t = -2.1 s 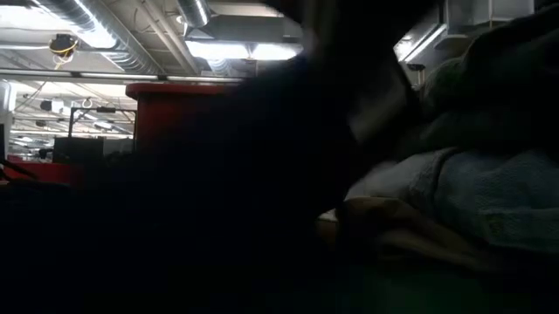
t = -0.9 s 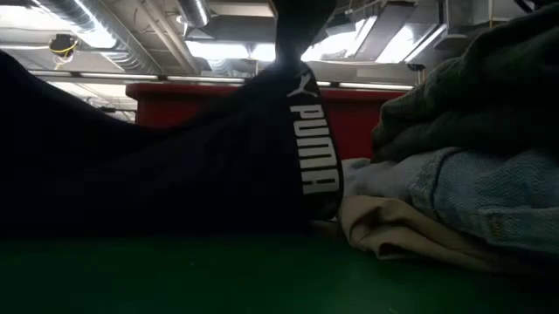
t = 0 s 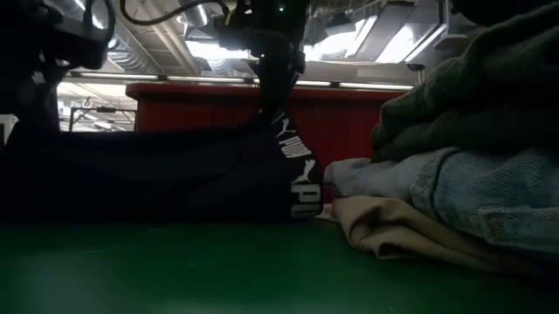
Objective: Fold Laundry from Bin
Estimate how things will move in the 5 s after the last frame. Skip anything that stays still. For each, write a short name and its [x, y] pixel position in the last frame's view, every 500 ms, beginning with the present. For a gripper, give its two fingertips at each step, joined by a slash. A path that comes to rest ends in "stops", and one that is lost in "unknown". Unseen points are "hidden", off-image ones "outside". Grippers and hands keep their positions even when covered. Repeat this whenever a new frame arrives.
navy Puma pants: [148, 174] [148, 176] [148, 186] [147, 190] [146, 194] [144, 198] stops
left gripper: [26, 136]/[37, 137] [33, 150]/[44, 150] [48, 162]/[58, 162] [60, 167]/[72, 168] [71, 172]/[87, 173] [83, 177]/[101, 179] [76, 172]/[91, 173] [70, 166]/[82, 167] [63, 160]/[72, 160] [43, 172]/[53, 172] [23, 184]/[34, 184]
right gripper: [267, 120]/[274, 120] [266, 122]/[273, 122] [266, 122]/[273, 122] [278, 148]/[285, 147] [289, 173]/[297, 172] [300, 199]/[308, 197] [290, 193]/[298, 191] [280, 187]/[287, 185] [270, 181]/[277, 179] [271, 191]/[278, 187] [272, 201]/[280, 196]

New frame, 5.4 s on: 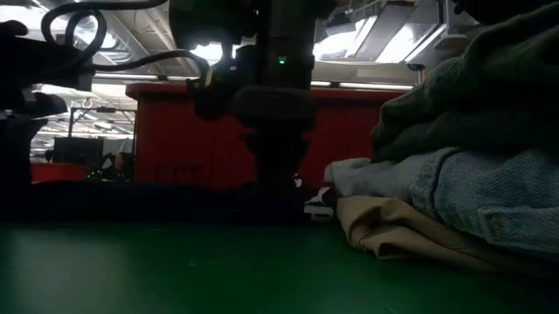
left gripper: [7, 194]/[19, 194] [2, 191]/[9, 191] [0, 186]/[4, 187] [0, 181]/[2, 183] outside outside outside [0, 148]/[17, 144] [0, 157]/[13, 155] [0, 166]/[8, 166] [0, 174]/[5, 176]
right gripper: [273, 209]/[281, 202] [266, 193]/[273, 190] [259, 183]/[265, 181] [271, 199]/[279, 196] [288, 214]/[297, 209] [295, 211]/[304, 207] [278, 171]/[286, 167] [256, 161]/[262, 160] [261, 168]/[267, 166] [266, 175]/[272, 173] [271, 180]/[278, 178]

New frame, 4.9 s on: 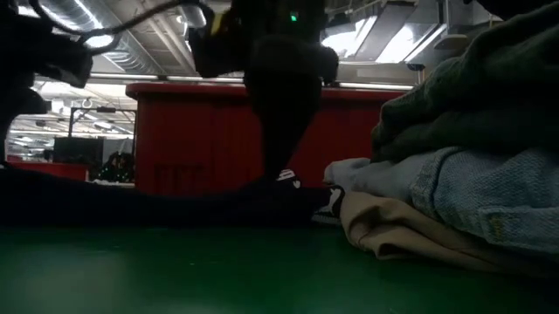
navy Puma pants: [144, 205] [144, 205] [144, 205] [144, 205] [144, 205] [131, 185] [121, 160] [143, 131] [235, 137] [422, 91] [438, 90]
left gripper: [0, 173]/[4, 174] [0, 181]/[9, 181] outside outside [0, 206]/[4, 206] [5, 145]/[13, 144] [10, 83]/[21, 80] outside outside outside outside
right gripper: [270, 181]/[276, 179] [276, 176]/[284, 173] [282, 194]/[293, 195] [285, 211]/[298, 217] [288, 220]/[297, 224] [271, 188]/[280, 190] [261, 148]/[271, 149] [294, 109]/[304, 109] [310, 78]/[321, 78] outside outside

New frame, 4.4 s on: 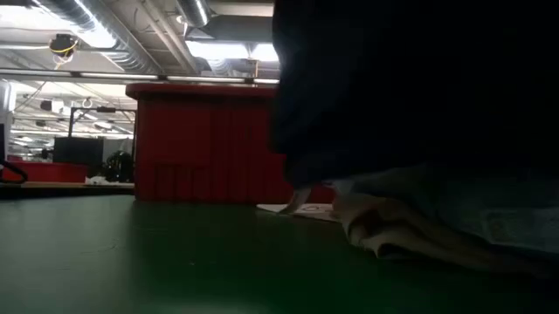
navy Puma pants: [419, 92] [435, 90] [451, 89] [467, 87] [473, 80] [476, 80] [476, 80] [476, 80] [478, 78] [481, 74] [482, 74]
right gripper: outside outside outside outside [394, 50]/[407, 50] [413, 51]/[440, 48] [419, 53]/[469, 44] [426, 37]/[476, 31] outside [444, 22]/[478, 17] [459, 22]/[487, 17]

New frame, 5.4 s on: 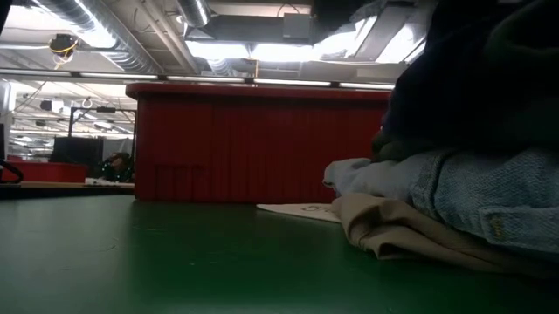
right gripper: [480, 22]/[493, 17] [480, 33]/[493, 26] [472, 38]/[485, 30] outside outside outside outside [485, 13]/[498, 9] [494, 33]/[510, 21] outside outside

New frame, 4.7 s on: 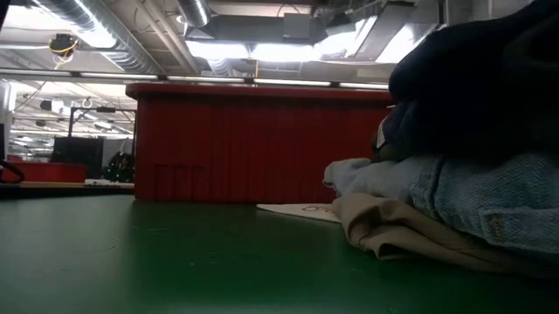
left gripper: outside [424, 61]/[454, 44] [408, 94]/[432, 68] [411, 110]/[432, 81] [416, 108]/[429, 92] [399, 125]/[413, 104] [392, 131]/[410, 101] [387, 114]/[405, 81] [384, 87]/[397, 57] outside outside
right gripper: outside outside [472, 22]/[510, 14] [472, 35]/[511, 26] [475, 39]/[507, 32] [480, 39]/[507, 33] [480, 38]/[509, 30] [477, 30]/[509, 21] [472, 19]/[507, 10] outside [480, 48]/[498, 37]

